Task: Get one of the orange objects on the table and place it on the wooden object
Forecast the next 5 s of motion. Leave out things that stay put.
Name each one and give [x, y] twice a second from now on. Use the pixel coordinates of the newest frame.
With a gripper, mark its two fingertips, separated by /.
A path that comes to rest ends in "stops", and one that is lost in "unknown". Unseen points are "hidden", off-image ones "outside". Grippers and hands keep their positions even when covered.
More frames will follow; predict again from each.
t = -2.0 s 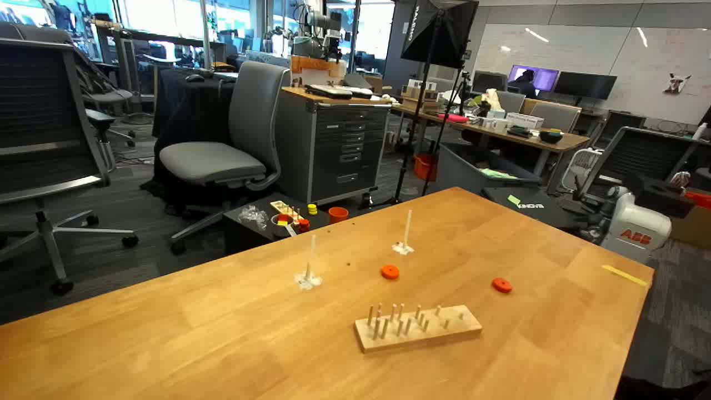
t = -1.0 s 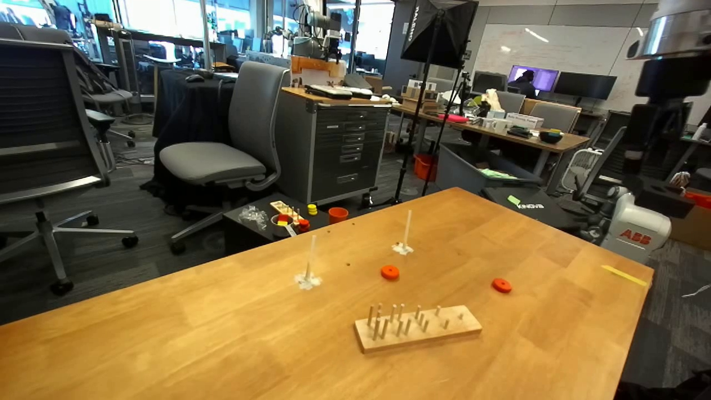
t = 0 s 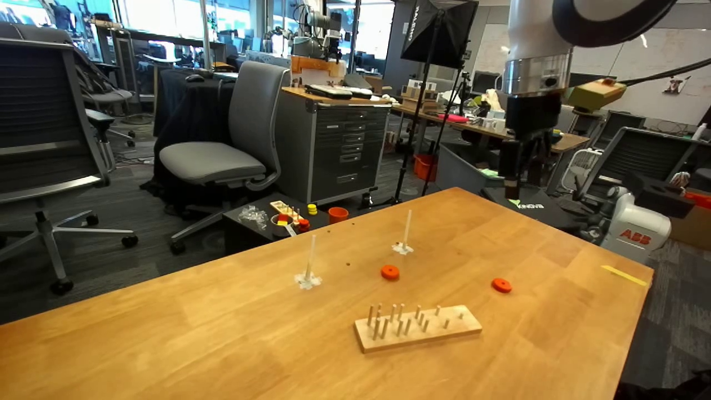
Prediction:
orange disc: [390, 272] [390, 272] [390, 272] [390, 272] [390, 272] [390, 272] [390, 272] [388, 272] [387, 263] [384, 252] [396, 259]
gripper: [534, 184]/[514, 198] [448, 205]/[427, 225] [405, 217]/[381, 237] [395, 238]/[370, 256] [398, 250]/[372, 269] [402, 256]/[376, 275] [403, 262]/[376, 281] [392, 270]/[379, 278] [395, 264]/[382, 271] [388, 241]/[374, 247] [396, 260]/[382, 268]

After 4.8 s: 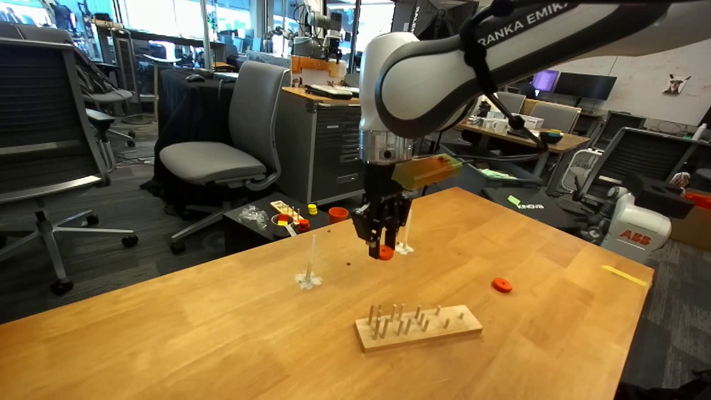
orange disc: [383, 252] [416, 270] [448, 288] [465, 299] [466, 303] [457, 305] [454, 307] [455, 313] stops
gripper: [389, 249]/[376, 256] [411, 269]/[398, 279] [450, 280]/[439, 293] [472, 294]/[463, 310] [467, 295]/[459, 311] [458, 297]/[450, 313] [454, 299]/[446, 314] [456, 304]/[448, 321] stops

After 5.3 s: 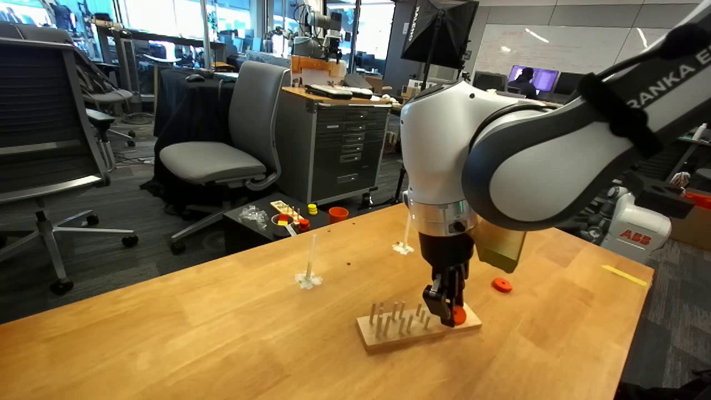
orange disc: [455, 316] [453, 313] [453, 312] [453, 308] [451, 305] [451, 305] [448, 309] [439, 306] stops
wooden peg board: [418, 324] [418, 324] [418, 323] [419, 319] [418, 317] [421, 314] [420, 312] [412, 309] stops
gripper: [456, 306]/[448, 323] [454, 305]/[446, 322] [453, 304]/[445, 321] [454, 300]/[446, 315] [451, 298]/[443, 313] [452, 296]/[443, 311] [456, 294]/[442, 317] [444, 252]/[423, 282] [428, 192]/[405, 217] [437, 163]/[418, 186] [441, 149]/[429, 166]

